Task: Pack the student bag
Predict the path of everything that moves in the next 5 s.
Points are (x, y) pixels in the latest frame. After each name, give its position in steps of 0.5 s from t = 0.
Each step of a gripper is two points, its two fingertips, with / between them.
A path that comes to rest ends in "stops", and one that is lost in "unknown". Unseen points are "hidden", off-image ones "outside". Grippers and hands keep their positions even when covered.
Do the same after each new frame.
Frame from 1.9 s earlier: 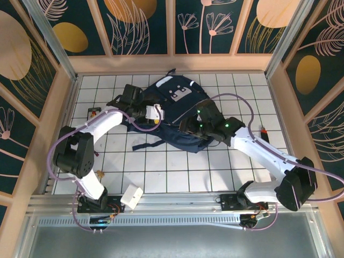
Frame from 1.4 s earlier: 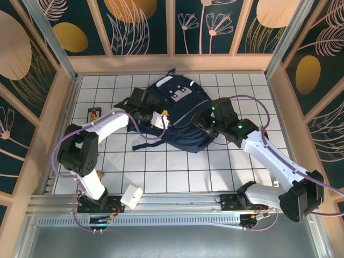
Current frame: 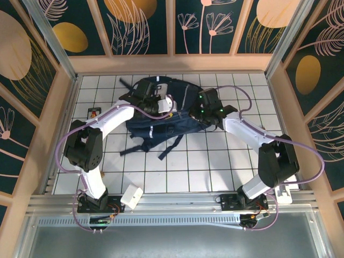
navy blue backpack: (164, 111) (164, 112) (164, 114) (164, 115) (171, 115) (169, 116) (163, 117) (161, 116) (161, 113) (163, 110) (166, 109)
robot's left gripper: (171, 114)/(171, 114) (173, 118)/(173, 118) (174, 117)/(174, 118) (173, 119)/(173, 119) (165, 117)/(165, 117) (153, 87)/(160, 95) (157, 131)/(164, 126) (159, 130)/(165, 123) (160, 123)/(160, 123) (157, 119)/(157, 119) (146, 117)/(146, 117)
robot's right gripper: (191, 114)/(193, 115) (179, 120)/(185, 118) (182, 116)/(182, 116) (193, 117)/(193, 117) (207, 115)/(207, 115) (186, 127)/(186, 127) (183, 128)/(183, 128) (180, 128)/(180, 128) (180, 127)/(180, 127) (193, 115)/(193, 115) (194, 110)/(194, 110)

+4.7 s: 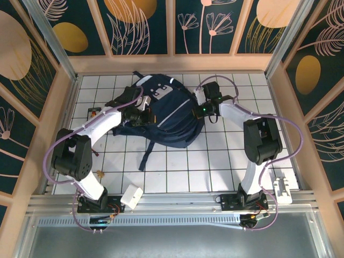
robot's left gripper: (152, 121)/(152, 121) (144, 109)/(145, 109) (132, 108)/(140, 107) (147, 124)/(154, 118) (145, 123)/(149, 118) (142, 123)/(142, 123) (140, 126)/(140, 125) (124, 96)/(141, 91) (102, 122)/(122, 124) (100, 121)/(120, 122) (95, 119)/(115, 118)
robot's right gripper: (196, 112)/(196, 112) (190, 118)/(190, 118) (176, 127)/(176, 127) (168, 128)/(168, 128) (160, 132)/(160, 132) (162, 132)/(162, 132) (172, 127)/(174, 126) (186, 108)/(203, 101) (227, 124)/(246, 126) (232, 116)/(250, 119) (234, 115)/(252, 118)

